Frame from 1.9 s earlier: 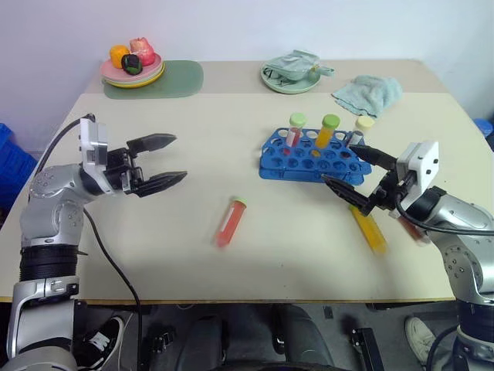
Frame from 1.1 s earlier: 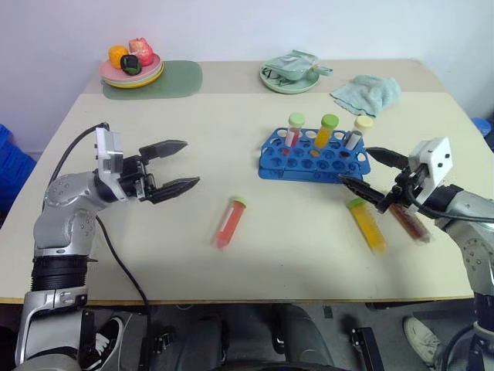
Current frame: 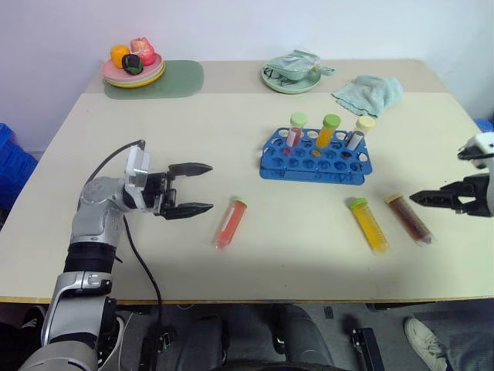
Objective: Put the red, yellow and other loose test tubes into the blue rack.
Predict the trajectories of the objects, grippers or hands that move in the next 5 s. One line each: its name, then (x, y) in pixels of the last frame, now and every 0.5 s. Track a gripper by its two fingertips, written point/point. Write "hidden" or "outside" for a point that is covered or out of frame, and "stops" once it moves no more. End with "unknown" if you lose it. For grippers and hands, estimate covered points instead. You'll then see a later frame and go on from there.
brown test tube with cream cap: (410, 220) (410, 220) (410, 220) (405, 221) (403, 222) (404, 174) (396, 132) (388, 129) (374, 133) (368, 138) (368, 140)
yellow test tube with green cap: (368, 226) (368, 226) (368, 226) (368, 226) (368, 226) (368, 226) (368, 226) (366, 224) (362, 223) (357, 223) (356, 223)
left gripper: (213, 168)/(214, 206) (216, 171)/(218, 211) (216, 172)/(219, 212) (217, 170)/(221, 211) (217, 168)/(222, 208) (212, 155)/(219, 193) (212, 144)/(221, 182) (209, 142)/(219, 180) (206, 152)/(214, 189) stops
right gripper: (409, 197)/(440, 188) (396, 208)/(423, 200) (389, 219)/(416, 210) (392, 223)/(410, 216) (393, 223)/(407, 217) (392, 176)/(409, 171) (384, 132)/(404, 132) (377, 126)/(396, 132) (363, 129)/(381, 136) (358, 134)/(377, 141) (359, 137)/(377, 142)

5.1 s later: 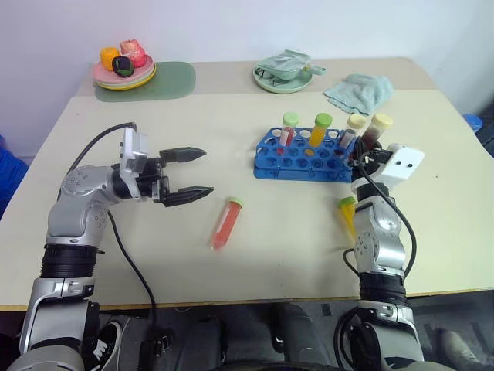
brown test tube with cream cap: (368, 140) (365, 141) (360, 145) (354, 158) (357, 158) (361, 159) stops
yellow test tube with green cap: (356, 223) hidden (382, 221) hidden (382, 221) (385, 222) stops
left gripper: (206, 152)/(214, 189) (207, 152)/(214, 189) (207, 152)/(214, 189) (206, 151)/(214, 187) (209, 154)/(216, 191) (212, 159)/(218, 197) (215, 162)/(221, 201) (213, 171)/(217, 212) (213, 173)/(215, 214) (211, 176)/(215, 216) (209, 179)/(213, 219)
right gripper: (359, 137)/(377, 142) (356, 138)/(374, 143) (351, 145)/(370, 148) (355, 127)/(394, 131) (370, 138)/(408, 139) (377, 172)/(411, 170) (377, 205)/(408, 200) (370, 217)/(401, 212) (367, 225)/(398, 217) (365, 227)/(396, 219) (374, 223)/(394, 217)

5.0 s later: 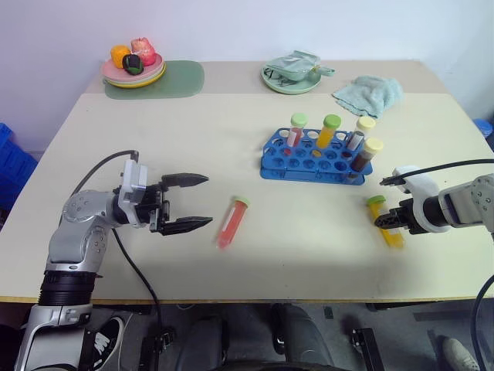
yellow test tube with green cap: (387, 223) (387, 223) (378, 219) (339, 162) (333, 124) (328, 133) (329, 138) (325, 137) (327, 141) (325, 143) (324, 151)
left gripper: (209, 179)/(213, 219) (210, 175)/(214, 216) (209, 174)/(214, 213) (207, 160)/(214, 199) (206, 152)/(214, 191) (206, 151)/(215, 189) (208, 151)/(216, 190) (207, 151)/(215, 190) stops
right gripper: (374, 223)/(394, 217) (377, 223)/(392, 217) (367, 221)/(383, 214) (329, 165)/(347, 159) (323, 122)/(345, 121) (320, 131)/(340, 131) (320, 134)/(340, 135) (316, 133)/(336, 134) (319, 138)/(338, 138) (317, 140)/(336, 140) (309, 145)/(340, 145)

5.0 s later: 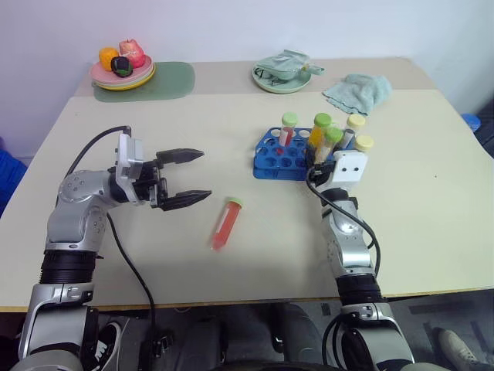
brown test tube with cream cap: (354, 158) (354, 158) (360, 158) (364, 160) stops
left gripper: (205, 153)/(212, 192) (205, 154)/(212, 192) (213, 147)/(226, 181) (205, 158)/(223, 185) (215, 183)/(240, 199) (229, 168)/(252, 192) (229, 180)/(250, 203) (233, 190)/(254, 215) (229, 199)/(246, 222) (230, 206)/(243, 225) (230, 210)/(240, 222)
right gripper: (309, 145)/(340, 145) (333, 121)/(376, 115) (333, 136)/(360, 110) (326, 214)/(333, 165) (315, 223)/(321, 178) (307, 220)/(313, 176) (303, 216)/(312, 174) (298, 219)/(306, 176) stops

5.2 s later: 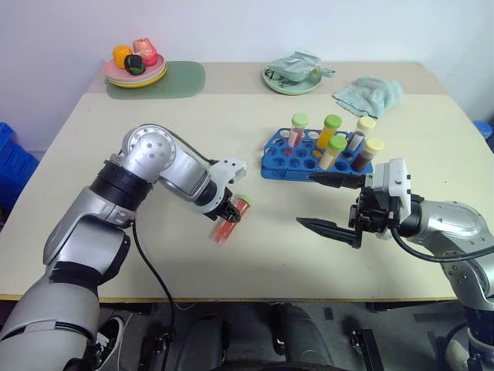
red test tube with green cap: (231, 220) (238, 190) (252, 148) (261, 116) (279, 119) (291, 129) (301, 136) (307, 139) (309, 144) (306, 145) (302, 150)
left gripper: (230, 212)/(239, 221) (235, 184)/(245, 193) (246, 144)/(259, 154) (254, 113)/(269, 122) (272, 117)/(288, 125) (284, 125)/(298, 134) (294, 131)/(307, 140) (300, 134)/(314, 143) (302, 140)/(316, 148) (300, 140)/(313, 149) (295, 145)/(310, 154)
right gripper: (296, 219)/(308, 176) (298, 212)/(312, 171) (301, 199)/(320, 161) (302, 184)/(326, 152) (302, 178)/(329, 149) (306, 183)/(335, 155) (310, 186)/(340, 159) (313, 186)/(345, 160) stops

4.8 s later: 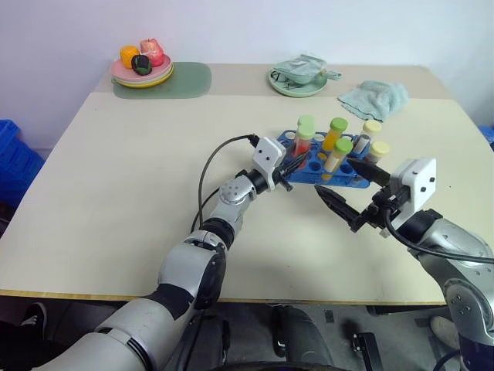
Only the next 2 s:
left gripper: (296, 144)/(309, 152) (294, 148)/(312, 157) (283, 127)/(306, 150) (231, 125)/(254, 151) (149, 167)/(159, 202)
right gripper: (314, 185)/(347, 159) (313, 184)/(347, 158) (313, 182)/(345, 155) (312, 179)/(339, 151) (313, 209)/(328, 172)

